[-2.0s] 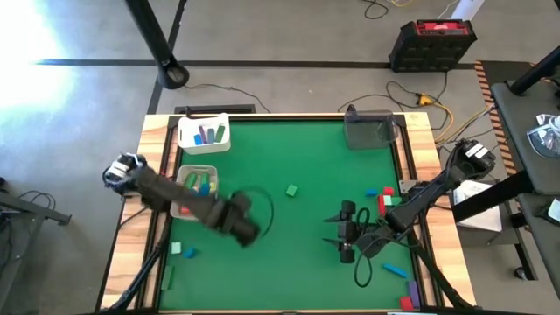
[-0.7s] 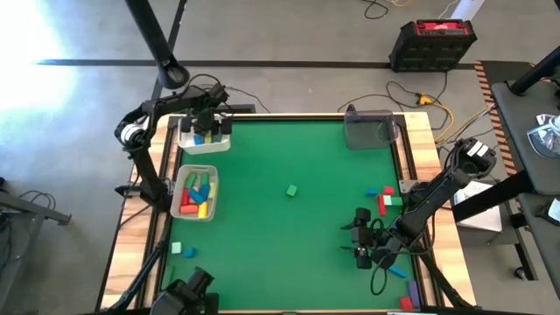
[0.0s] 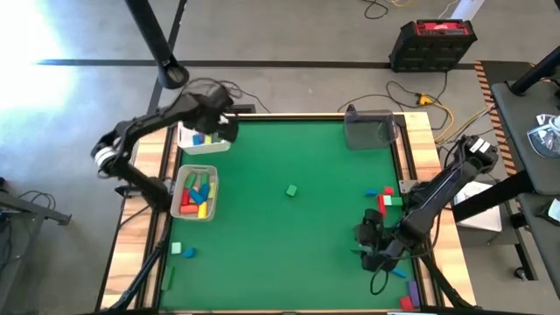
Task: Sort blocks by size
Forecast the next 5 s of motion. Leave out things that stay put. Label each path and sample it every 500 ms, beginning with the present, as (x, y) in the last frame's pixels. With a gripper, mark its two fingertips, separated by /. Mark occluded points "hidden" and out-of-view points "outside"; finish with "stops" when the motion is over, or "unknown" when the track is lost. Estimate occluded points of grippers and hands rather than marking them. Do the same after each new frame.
long blue block: (396, 270) hidden hidden hidden (360, 254) (337, 250) (329, 246) (290, 216) (251, 186) hidden hidden
left gripper: (206, 129)/(217, 133) (227, 183)/(230, 194) (250, 196)/(252, 209) (273, 208)/(275, 225) (296, 217)/(298, 234) (323, 228)/(322, 248) (329, 238)/(327, 250) (287, 211)/(288, 220) (238, 173)/(242, 180) (203, 133)/(209, 138) (205, 131)/(212, 135)
right gripper: (353, 233)/(351, 250) (385, 255)/(384, 272) (386, 258)/(385, 271) (386, 260)/(386, 271) (368, 253)/(367, 262) (328, 244)/(330, 253) (319, 240)/(321, 251) (322, 230)/(322, 244) (327, 220)/(323, 238) stops

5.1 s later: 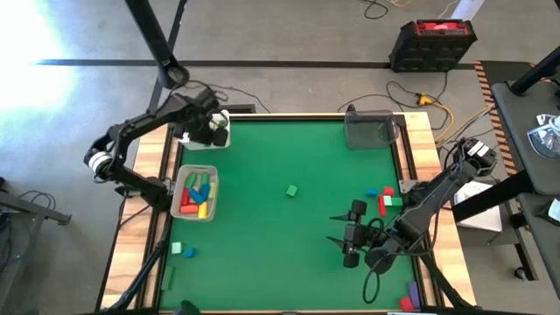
long red block: (382, 206) (382, 206) (382, 206) hidden hidden hidden hidden (304, 224) (302, 221) (300, 221) (273, 198)
left gripper: (206, 131)/(213, 135) (207, 128)/(214, 129) (207, 130)/(215, 130) (209, 130)/(219, 132) (212, 129)/(222, 133) (219, 134)/(229, 140) (245, 159)/(252, 171) (271, 185)/(274, 203) (295, 206)/(294, 226) (302, 216)/(300, 229) (273, 194)/(274, 201)
right gripper: (329, 218)/(326, 237) (338, 211)/(333, 229) (358, 200)/(351, 219) (368, 203)/(360, 215) (377, 205)/(370, 212) (379, 208)/(371, 211) (349, 213)/(343, 218) (319, 219)/(315, 226) (306, 219)/(302, 227) stops

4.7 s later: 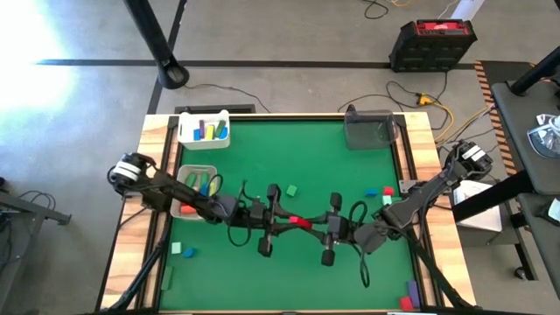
long red block: (300, 221) (255, 182) (210, 142) (201, 129) (203, 132) (204, 134) hidden (204, 134) stops
left gripper: (301, 218)/(299, 227) (255, 178)/(257, 184) (209, 138)/(216, 141) (197, 126)/(205, 127) (199, 130)/(207, 131) (201, 135)/(212, 139) (201, 181)/(202, 190) (188, 255)/(177, 262) (179, 272)/(167, 277) stops
right gripper: (304, 219)/(300, 227) (310, 213)/(305, 225) (316, 207)/(310, 222) (319, 204)/(312, 218) stops

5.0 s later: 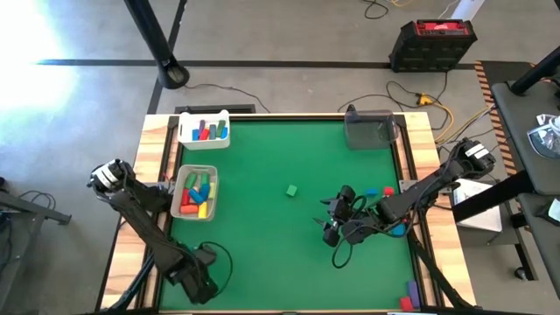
left gripper: (181, 270)/(168, 277) (179, 271)/(168, 277) (178, 271)/(171, 276) (191, 257)/(185, 263) (217, 201)/(215, 208) (210, 128)/(216, 132) (206, 131)/(213, 133) (204, 130)/(215, 134) (224, 144)/(230, 154) (258, 195)/(263, 214) (271, 209)/(276, 227)
right gripper: (319, 200)/(313, 218) (320, 200)/(314, 218) (321, 200)/(315, 218) (322, 201)/(316, 218) (322, 201)/(316, 216) (324, 198)/(318, 213) (326, 199)/(321, 213) (342, 193)/(337, 208) (361, 180)/(360, 198) (371, 181)/(369, 199) (372, 184)/(370, 199)

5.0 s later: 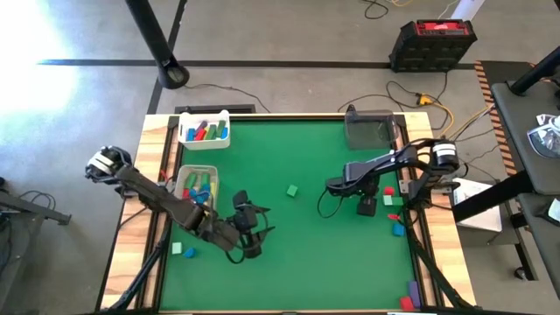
left gripper: (271, 209)/(276, 227) (276, 211)/(282, 228) (277, 213)/(283, 229) (278, 220)/(283, 238) (279, 238)/(281, 257) (278, 243)/(282, 261) stops
right gripper: (372, 184)/(370, 199) (368, 183)/(367, 192) (364, 131)/(361, 139) (368, 120)/(363, 127) (369, 119)/(363, 127) (370, 114)/(361, 125) (347, 153)/(341, 165) (311, 180)/(304, 193) (297, 182)/(290, 196) (297, 182)/(292, 193) (330, 158)/(325, 168)

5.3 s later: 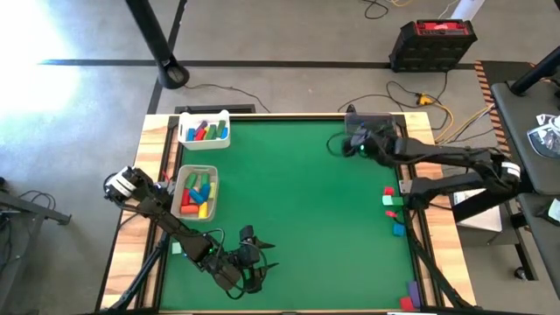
right gripper: (361, 136)/(357, 144) (360, 125)/(354, 134) (360, 126)/(353, 136) (363, 129)/(356, 142) (374, 164)/(372, 178) (382, 181)/(379, 195) (389, 193)/(386, 206) (385, 193)/(382, 203) (378, 182)/(374, 192) (382, 173)/(378, 182) (386, 169)/(381, 178)

